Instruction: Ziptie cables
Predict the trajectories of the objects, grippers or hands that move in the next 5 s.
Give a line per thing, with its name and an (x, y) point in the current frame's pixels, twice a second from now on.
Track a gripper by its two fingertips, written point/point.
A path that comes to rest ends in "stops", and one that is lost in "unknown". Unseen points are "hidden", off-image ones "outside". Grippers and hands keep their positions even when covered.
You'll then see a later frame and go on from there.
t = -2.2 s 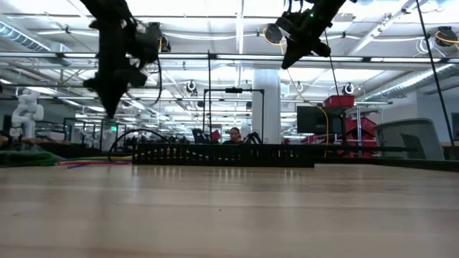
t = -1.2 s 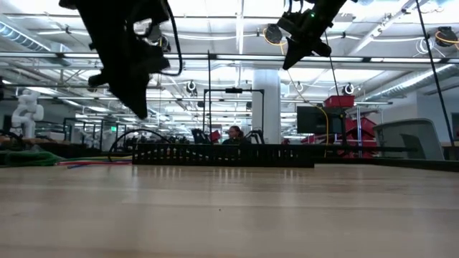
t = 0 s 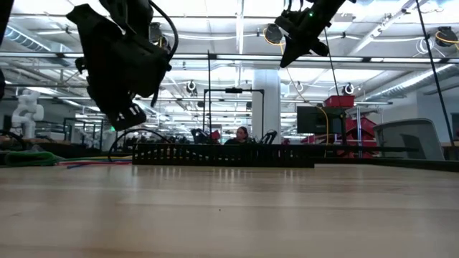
robot's left gripper: (114, 120)/(114, 120) (147, 75)/(147, 75) (152, 130)/(152, 130) (121, 147)/(121, 147) (97, 134)/(97, 134) (92, 119)/(92, 119) (119, 92)/(119, 92) (95, 125)/(107, 126) (93, 141)/(104, 149) (92, 142)/(108, 148) (102, 145)/(105, 146)
robot's right gripper: (281, 67)/(281, 67) (283, 68)/(284, 69) (286, 71)/(287, 71) (285, 70)/(286, 70) (285, 70)/(286, 70) (285, 70)/(286, 70) (285, 70)/(286, 70) (285, 70)/(285, 70) (285, 70)/(286, 70) (287, 75)/(287, 75) (283, 80)/(284, 80)

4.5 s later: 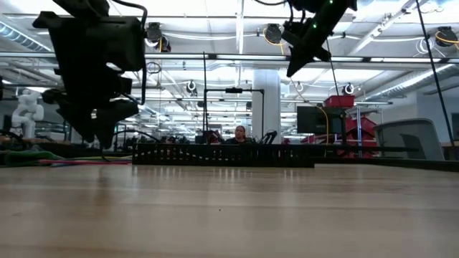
black cable: (128, 140) (128, 140) (128, 140) (128, 140) (128, 140) (128, 140) (128, 140) (128, 139) (126, 133) (121, 127) (117, 129)
robot's left gripper: (92, 142)/(108, 148) (102, 145)/(105, 146) (102, 144)/(104, 145) (100, 139)/(101, 140) (114, 139)/(115, 140) (115, 131)/(119, 137) (105, 140)/(110, 147) (108, 142)/(109, 143) (111, 126)/(111, 126) (113, 113)/(113, 113) (109, 115)/(109, 115)

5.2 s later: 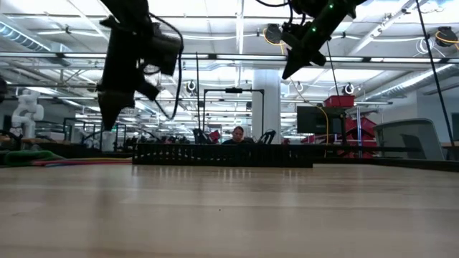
black cable: (116, 135) (109, 153) (113, 151) (108, 146) stops
robot's left gripper: (108, 129)/(108, 129) (91, 155)/(91, 155) (106, 154)/(107, 157) (88, 146)/(93, 150) (121, 111)/(126, 116) (191, 34)/(201, 34) (199, 65)/(206, 56) (174, 43)/(181, 34) (171, 49)/(178, 41) (168, 53)/(175, 47) (168, 53)/(175, 47)
robot's right gripper: (282, 78)/(283, 78) (283, 79)/(283, 79) (283, 79)/(284, 79) (284, 79)/(285, 79) (283, 78)/(283, 78) (278, 68)/(278, 68) (263, 78)/(264, 78) (270, 111)/(271, 112) (278, 124)/(276, 126) (275, 143)/(275, 140) (265, 148)/(267, 147)

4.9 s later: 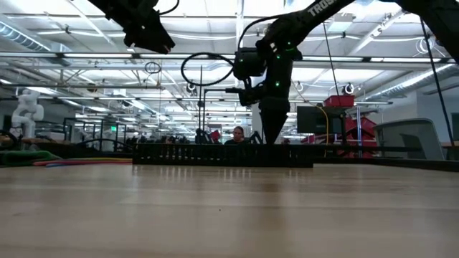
black slotted cable organizer: (222, 156) (222, 156) (223, 155) (223, 154) (222, 154) (217, 154) (212, 155) (209, 155) (205, 155) (208, 156) (212, 157)
black zip tie: (199, 105) (199, 106) (198, 105) (196, 103) (192, 100) (185, 93) (177, 86) (174, 83) (173, 81) (176, 81) (179, 83)
black cable: (106, 145) (106, 145) (99, 143) (91, 142) (81, 142) (66, 145) (50, 148) (49, 149) (50, 150) stops
bundle of colored cables: (70, 161) (70, 161) (62, 162) (55, 162) (47, 162) (39, 163) (30, 163) (30, 164) (31, 164) stops
robot's left gripper: (168, 53)/(175, 47) (168, 54)/(175, 46) (167, 53)/(175, 45) (165, 50)/(173, 39) (166, 48)/(175, 35) (166, 48)/(174, 37) (166, 48)/(175, 36) (167, 51)/(175, 40) stops
robot's right gripper: (269, 146)/(270, 145) (244, 155)/(248, 153) (239, 166)/(243, 165) (236, 166)/(238, 166) (248, 164)/(241, 168) (243, 165)/(235, 171) (245, 169)/(236, 172) (247, 163)/(240, 167) (240, 166)/(232, 163) (240, 166)/(232, 163) (243, 165)/(239, 164)

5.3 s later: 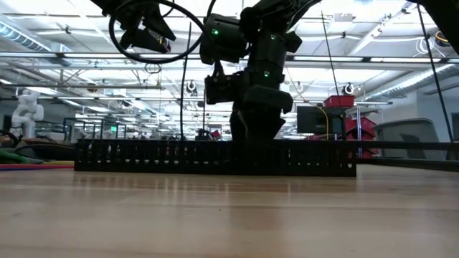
robot's left gripper: (167, 52)/(176, 40) (167, 52)/(175, 41) (169, 50)/(176, 37) (170, 50)/(176, 37) (172, 52)/(178, 40) (189, 67)/(194, 57) (190, 81)/(195, 70) (189, 86)/(195, 76) stops
robot's right gripper: (245, 166)/(240, 164) (237, 122)/(229, 126) (282, 122)/(281, 127) (305, 106)/(302, 114) (274, 110)/(279, 129) (254, 131)/(258, 140) (249, 137)/(252, 138) (247, 139)/(249, 142) stops

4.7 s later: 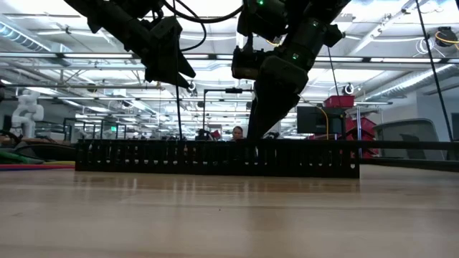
robot's left gripper: (189, 86)/(195, 76) (189, 86)/(195, 76) (193, 82)/(198, 71) (189, 102)/(193, 85) (160, 119)/(160, 114) (175, 111)/(171, 110) (187, 114)/(178, 110) (194, 117)/(178, 113) (213, 131)/(203, 128) (219, 136)/(209, 134) (229, 126)/(224, 121)

